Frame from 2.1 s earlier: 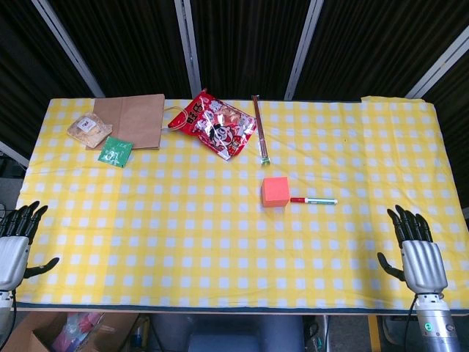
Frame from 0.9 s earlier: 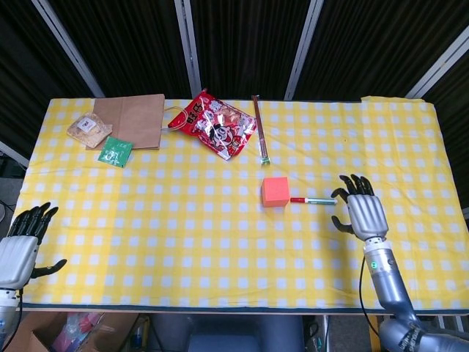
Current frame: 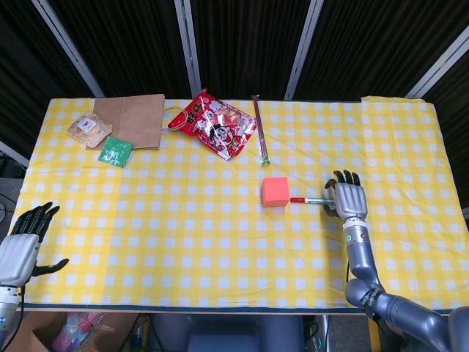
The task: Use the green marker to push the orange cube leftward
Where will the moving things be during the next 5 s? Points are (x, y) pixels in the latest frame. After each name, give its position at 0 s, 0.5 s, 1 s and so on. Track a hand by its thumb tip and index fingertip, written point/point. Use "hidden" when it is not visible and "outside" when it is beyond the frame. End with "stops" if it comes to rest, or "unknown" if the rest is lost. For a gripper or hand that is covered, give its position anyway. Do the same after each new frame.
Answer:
orange cube: (276, 192) (276, 192) (276, 192) (276, 192) (276, 192) (276, 192) (274, 192) (257, 193) (246, 195) (243, 195) (234, 198)
green marker with red cap: (314, 201) (314, 201) (314, 201) (312, 199) (311, 193) (315, 188) (310, 192) (293, 192) (281, 193) (284, 192) (269, 194)
right robot hand: (325, 204)/(325, 188) (328, 205)/(329, 190) (326, 205)/(328, 191) (323, 202)/(325, 197) (323, 197)/(325, 192) (328, 192)/(328, 187) (321, 195)/(322, 189) (304, 194)/(305, 189) (293, 195)/(295, 190) (296, 194)/(297, 189) (281, 196)/(283, 191)

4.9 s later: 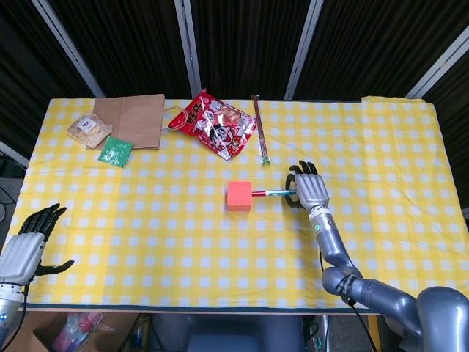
orange cube: (239, 197) (215, 202) (213, 203) (212, 204) (212, 204) (199, 203) (184, 202) stops
green marker with red cap: (273, 193) (251, 199) (254, 204) (255, 209) (248, 210) (234, 207) (218, 208) (226, 205) (278, 191) (307, 197) (316, 204)
right robot hand: (286, 195)/(287, 190) (264, 200)/(265, 195) (267, 205)/(268, 199) (268, 210)/(269, 204) (261, 211)/(262, 205) (247, 209)/(248, 204) (232, 210)/(233, 205) (239, 206)/(240, 201) (291, 194)/(292, 188) (320, 200)/(321, 194) (334, 202)/(333, 180)

